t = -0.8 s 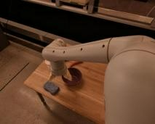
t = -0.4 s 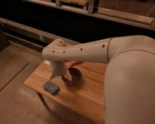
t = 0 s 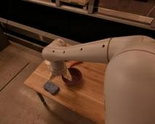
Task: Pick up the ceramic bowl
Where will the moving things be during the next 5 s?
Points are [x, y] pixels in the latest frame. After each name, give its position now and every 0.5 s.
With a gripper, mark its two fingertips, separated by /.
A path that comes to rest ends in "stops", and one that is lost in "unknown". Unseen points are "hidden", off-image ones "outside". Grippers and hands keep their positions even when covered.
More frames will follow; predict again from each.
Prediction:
robot's right gripper: [52, 82]/[70, 80] [52, 82]/[70, 80] [52, 82]/[70, 80] [52, 82]/[70, 80] [52, 82]/[70, 80] [52, 82]/[70, 80] [52, 82]/[70, 80] [54, 79]/[73, 77] [56, 76]/[73, 74] [55, 76]/[72, 74] [57, 78]/[71, 77]

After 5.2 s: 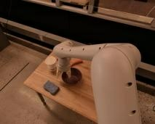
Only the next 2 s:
dark purple ceramic bowl: [72, 76] [73, 75] [75, 75] [74, 72] [74, 73]
robot's right gripper: [58, 78]/[69, 77] [64, 77]/[65, 77] [65, 75]/[66, 75] [64, 72]/[65, 72] [63, 73]/[64, 73]

